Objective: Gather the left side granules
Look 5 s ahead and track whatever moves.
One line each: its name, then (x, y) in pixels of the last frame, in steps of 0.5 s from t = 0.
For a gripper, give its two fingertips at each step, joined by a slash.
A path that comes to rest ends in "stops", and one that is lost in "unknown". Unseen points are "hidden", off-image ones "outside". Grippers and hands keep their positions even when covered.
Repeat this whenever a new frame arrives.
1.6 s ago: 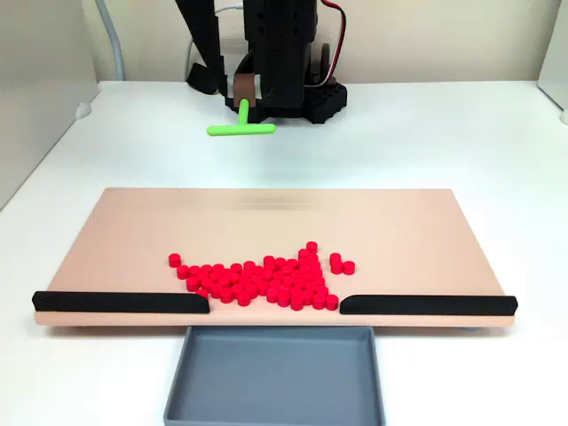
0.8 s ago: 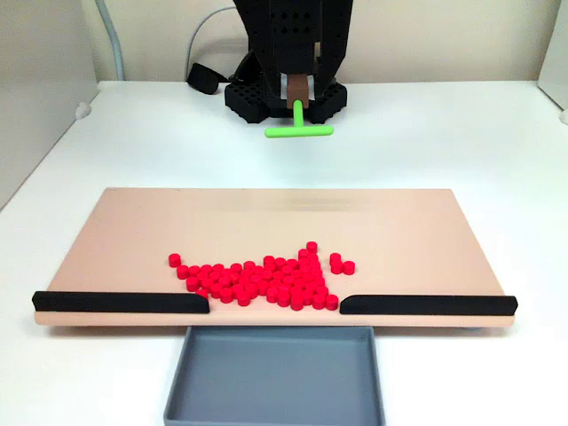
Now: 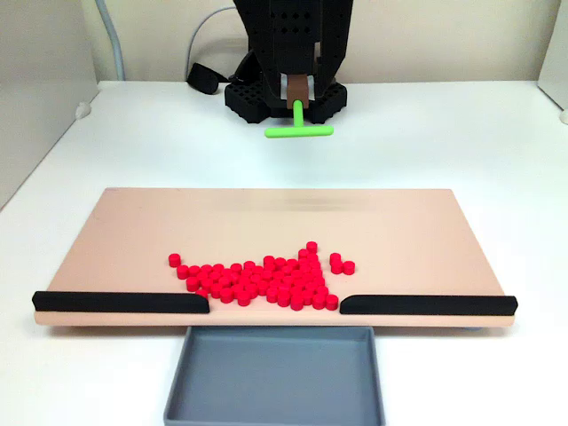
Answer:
green T-shaped pusher with brown handle: (298, 109) (298, 109) (298, 109) (297, 110) (296, 116) (327, 121) (363, 134) (385, 155) (406, 180) (416, 209) (419, 233)
gripper: (290, 99)/(303, 99) (290, 99)/(303, 99) (290, 99)/(303, 99) (288, 99)/(302, 99) (292, 105)/(306, 106) (328, 102)/(341, 104) (386, 114)/(399, 118) (419, 134)/(429, 139) (443, 158)/(452, 164) (471, 199)/(479, 206) (469, 223)/(477, 231)

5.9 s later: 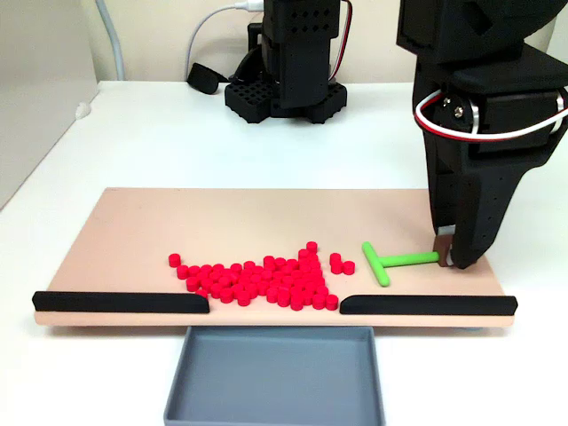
green T-shaped pusher with brown handle: (411, 258) (391, 263) (376, 265) (363, 267) (363, 265) (371, 237) (375, 179) (329, 144) (282, 108) (279, 110) (272, 111)
gripper: (443, 262)/(447, 272) (418, 269)/(421, 280) (393, 273)/(394, 284) (382, 275)/(384, 286) (390, 275)/(392, 286) (430, 254)/(433, 263) (430, 160)/(437, 168) (333, 91)/(346, 94) (274, 100)/(290, 100) (272, 101)/(287, 102) (262, 101)/(278, 102)

